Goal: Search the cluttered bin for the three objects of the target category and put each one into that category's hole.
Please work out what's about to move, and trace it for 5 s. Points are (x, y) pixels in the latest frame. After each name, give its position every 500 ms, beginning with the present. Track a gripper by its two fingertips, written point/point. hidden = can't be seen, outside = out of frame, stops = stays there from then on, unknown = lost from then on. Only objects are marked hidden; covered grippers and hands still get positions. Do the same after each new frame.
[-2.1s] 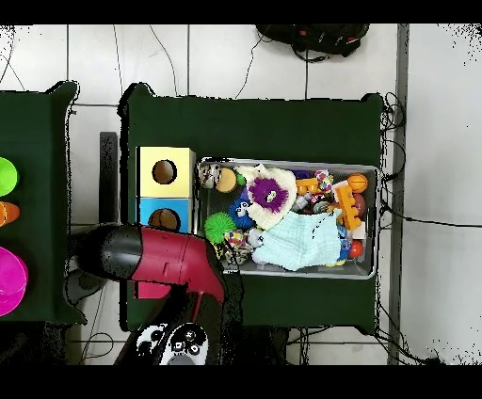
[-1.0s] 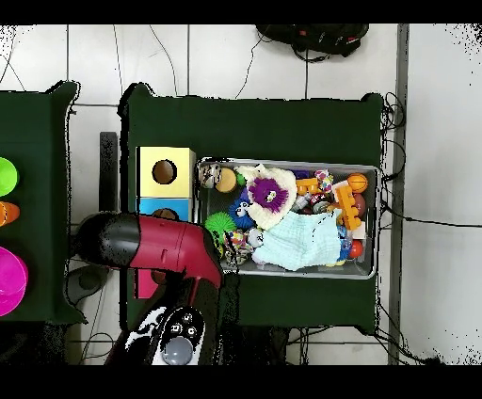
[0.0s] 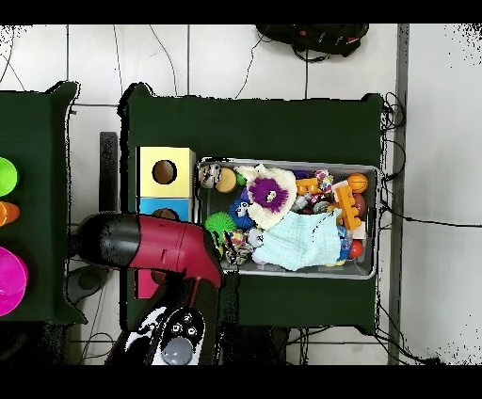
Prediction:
gripper: (162, 230)/(169, 231) (157, 230)/(174, 232) (158, 231)/(174, 233) (163, 229)/(179, 232) (193, 216)/(209, 220) (209, 207)/(224, 213) (225, 203)/(239, 209) (234, 194)/(249, 201) (249, 195)/(263, 202) (279, 201)/(292, 209) (307, 209)/(320, 217)

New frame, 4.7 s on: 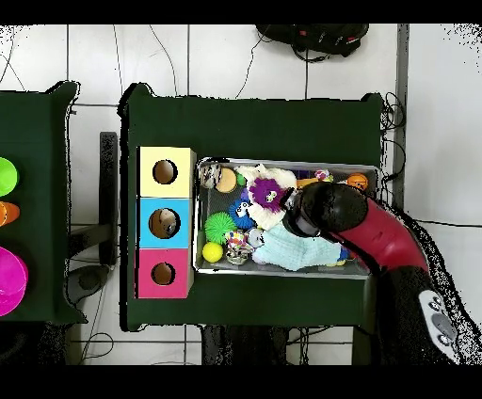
gripper: (290, 204)/(303, 212) (316, 215)/(329, 224) (323, 236)/(337, 244) (320, 242)/(336, 246) (331, 244)/(346, 248) (343, 250)/(358, 255) (340, 249)/(354, 253) (336, 237)/(351, 240) (338, 230)/(352, 233) (345, 232)/(358, 236) (346, 233)/(360, 236)

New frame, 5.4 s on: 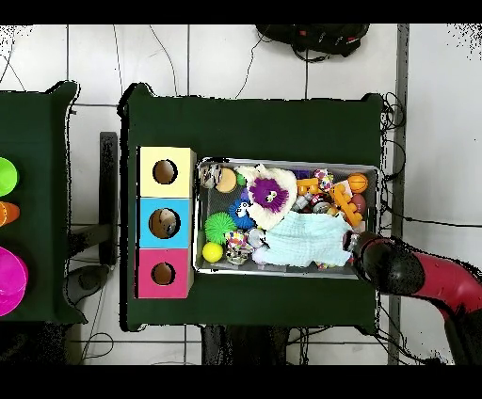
light blue knitted cloth: (307, 239) (307, 239) (304, 237) (296, 235) (290, 236) stops
long orange building block: (346, 205) (346, 205) (340, 197) (336, 192) stops
gripper: (356, 233)/(356, 233) (355, 232)/(355, 232) (350, 224)/(350, 224) (325, 217)/(325, 217) (306, 214)/(306, 214) (306, 216)/(306, 216) (306, 218)/(306, 218) (296, 220)/(311, 221) (294, 222)/(308, 222) (298, 221)/(313, 223) (299, 221)/(315, 223)

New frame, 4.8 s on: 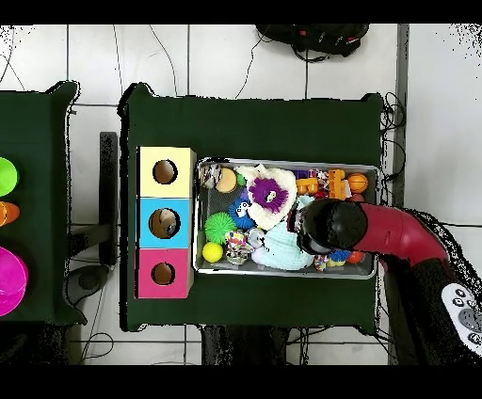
gripper: (298, 222)/(314, 224) (299, 220)/(314, 222) (302, 215)/(317, 218) (323, 205)/(337, 209) (341, 202)/(355, 207) (339, 205)/(353, 210) (326, 203)/(339, 208) (311, 212)/(324, 216) (319, 218)/(332, 223) (325, 234)/(338, 238) (319, 240)/(331, 244)

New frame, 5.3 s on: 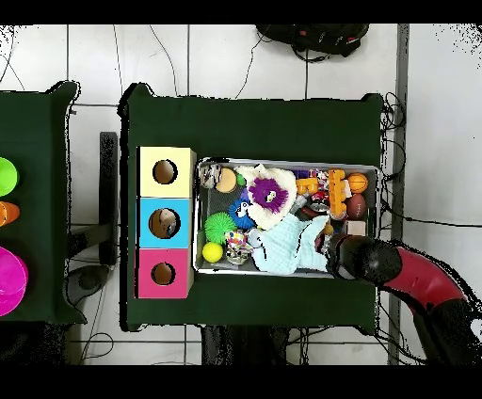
gripper: (318, 243)/(331, 247) (321, 257)/(321, 257) (319, 253)/(319, 253) (318, 247)/(318, 247) (311, 228)/(311, 228) (309, 209)/(309, 209) (315, 196)/(315, 196) (311, 196)/(311, 196) (297, 200)/(311, 203) (295, 215)/(309, 218) (299, 221)/(313, 225)

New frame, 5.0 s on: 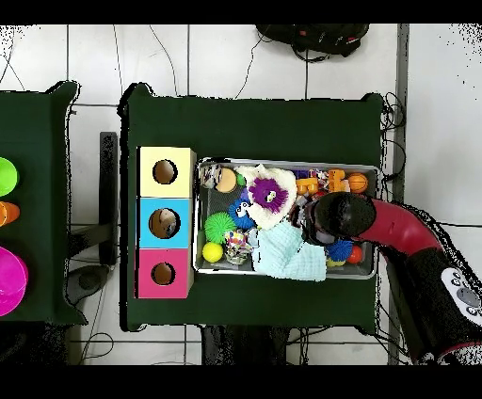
gripper: (296, 220)/(310, 224) (302, 224)/(316, 227) (286, 232)/(300, 235) (274, 242)/(287, 244) (283, 240)/(283, 240) (283, 241)/(283, 241) (283, 242)/(283, 242) (283, 239)/(283, 239) (283, 232)/(283, 233) (284, 229)/(285, 229) (286, 227)/(286, 228)

